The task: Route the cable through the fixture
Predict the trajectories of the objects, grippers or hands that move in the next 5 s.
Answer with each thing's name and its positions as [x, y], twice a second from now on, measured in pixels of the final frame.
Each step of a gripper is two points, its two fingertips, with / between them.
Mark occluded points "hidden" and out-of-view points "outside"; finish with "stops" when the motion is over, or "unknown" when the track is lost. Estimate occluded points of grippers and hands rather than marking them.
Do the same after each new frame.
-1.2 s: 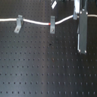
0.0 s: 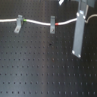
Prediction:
white cable with colored marks: [50, 24] [49, 23] [50, 22] [49, 19] [47, 15] [45, 12] [47, 16] [50, 18] [52, 15] [54, 12] [55, 20]
robot gripper: [81, 22]/[82, 18] [82, 19]/[83, 16] [81, 18]/[82, 15] outside outside outside outside outside outside outside [85, 2]/[86, 0]

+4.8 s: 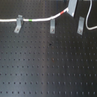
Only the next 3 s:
white cable with colored marks: [55, 17] [55, 19] [55, 18] [55, 18] [56, 21] [56, 21] [56, 20]
robot gripper: outside [85, 2]/[86, 0] [85, 1]/[86, 0] outside outside outside [79, 1]/[80, 0]

